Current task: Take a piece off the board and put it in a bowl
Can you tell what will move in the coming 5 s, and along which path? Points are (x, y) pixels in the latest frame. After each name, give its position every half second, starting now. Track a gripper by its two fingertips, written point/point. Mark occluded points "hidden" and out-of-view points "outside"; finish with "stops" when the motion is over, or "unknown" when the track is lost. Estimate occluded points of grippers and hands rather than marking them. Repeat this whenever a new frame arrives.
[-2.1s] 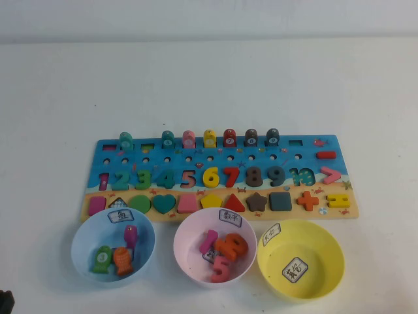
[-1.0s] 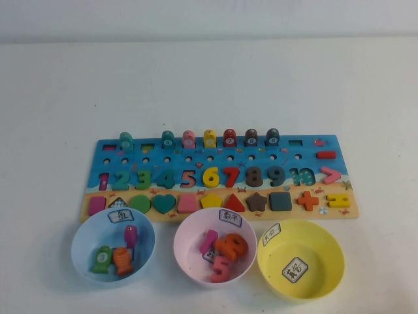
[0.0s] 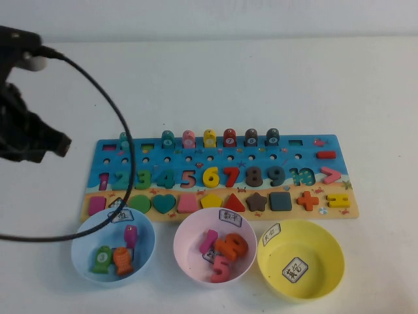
robot's left gripper: (36, 153)/(36, 153) (140, 133)/(140, 133) (174, 175)/(174, 175) (153, 180)/(154, 180) (165, 175)/(163, 197) (165, 187)/(164, 207) (167, 191)/(166, 210) (166, 197)/(165, 216) (168, 188)/(166, 207) stops

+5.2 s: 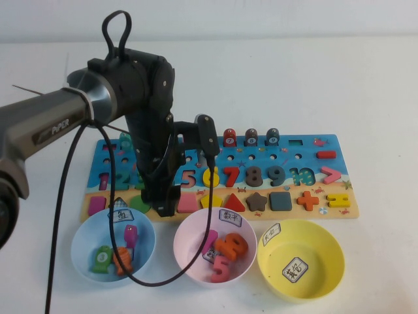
teal heart piece: hidden hidden hidden (164, 203) hidden hidden hidden hidden hidden hidden (291, 275)
robot's left gripper: (164, 187)/(166, 212) (165, 184)/(166, 213) (166, 183)/(167, 212) (163, 192)/(164, 222) (165, 191)/(166, 220) (166, 197)/(166, 212) (165, 187)/(166, 203) (183, 203)/(182, 221) (279, 226)/(279, 247) (305, 235)/(306, 272) (300, 183)/(301, 185)

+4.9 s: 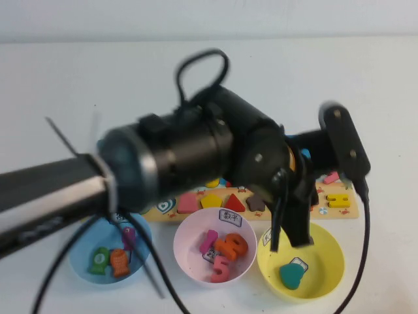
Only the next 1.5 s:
robot's left gripper: (303, 196)/(304, 201) (263, 163)/(263, 163) (206, 177)/(206, 178) (81, 203)/(82, 203)

